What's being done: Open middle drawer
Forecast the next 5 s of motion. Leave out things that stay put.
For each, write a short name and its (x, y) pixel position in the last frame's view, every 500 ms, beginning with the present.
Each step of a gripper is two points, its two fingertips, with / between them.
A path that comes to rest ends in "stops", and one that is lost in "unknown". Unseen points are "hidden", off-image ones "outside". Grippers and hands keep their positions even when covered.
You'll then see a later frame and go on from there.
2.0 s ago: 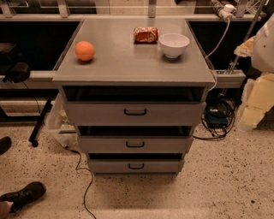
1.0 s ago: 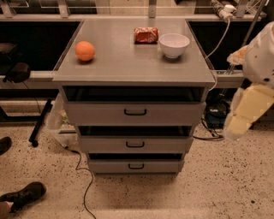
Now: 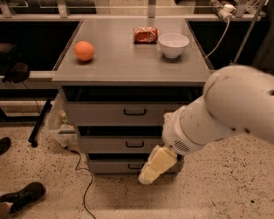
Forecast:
robot gripper: (165, 115)/(144, 181) (165, 113)/(142, 177) (165, 113)/(142, 176) (164, 123)/(141, 178) (162, 128)/(139, 175) (159, 130)/(135, 171) (159, 131)/(134, 169) (159, 132)/(136, 168) (161, 130)/(139, 165) (164, 129)/(143, 162) (166, 128)/(146, 160)

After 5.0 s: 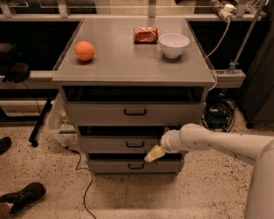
gray drawer with black handle: (135, 139) (135, 139) (135, 140) (135, 140) (135, 141) (135, 144) stops
robot gripper: (166, 128)/(146, 160) (167, 129)/(148, 159) (167, 131)/(151, 158) (168, 133)/(155, 156) (168, 134)/(158, 154) (167, 140)/(163, 150) (167, 142)/(164, 151) (169, 139)/(161, 157) (174, 134)/(161, 168) (177, 141)/(166, 175) (178, 141)/(167, 174)

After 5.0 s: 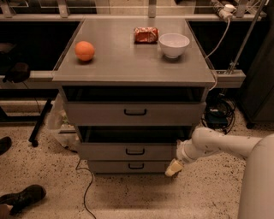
gray drawer with black handle: (135, 144) (135, 145) (135, 145) (135, 148) (135, 151) stops
robot gripper: (178, 141)/(167, 174) (178, 142)/(170, 166) (178, 144)/(173, 157) (175, 147)/(173, 156) (173, 152)/(172, 157) (171, 156)/(170, 163) (171, 158)/(170, 178) (171, 147)/(172, 184) (171, 145)/(173, 187) (173, 148)/(175, 189) (173, 153)/(174, 187)

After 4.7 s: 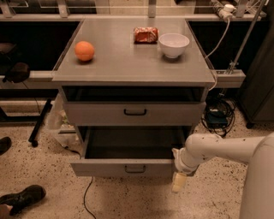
gray drawer with black handle: (135, 152) (135, 153) (135, 154) (135, 156) (135, 159) (135, 158) (135, 158) (135, 158) (135, 162) (135, 167) (135, 168)
robot gripper: (173, 149)/(176, 190) (173, 155)/(173, 185) (173, 160)/(173, 183) (174, 165)/(173, 181) (174, 169)/(174, 180) (174, 168)/(174, 184) (175, 167)/(177, 196) (177, 169)/(179, 204) (177, 176)/(178, 198) (177, 185)/(179, 196) (177, 187)/(179, 198)

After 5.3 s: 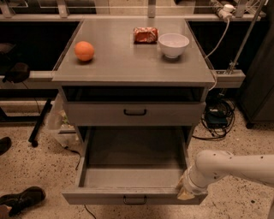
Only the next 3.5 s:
robot gripper: (177, 187)/(179, 198) (176, 187)/(179, 198) (177, 183)/(181, 203) (180, 176)/(184, 211) (182, 170)/(188, 217) (197, 164)/(202, 215) (211, 154)/(216, 208) (222, 148)/(224, 202)

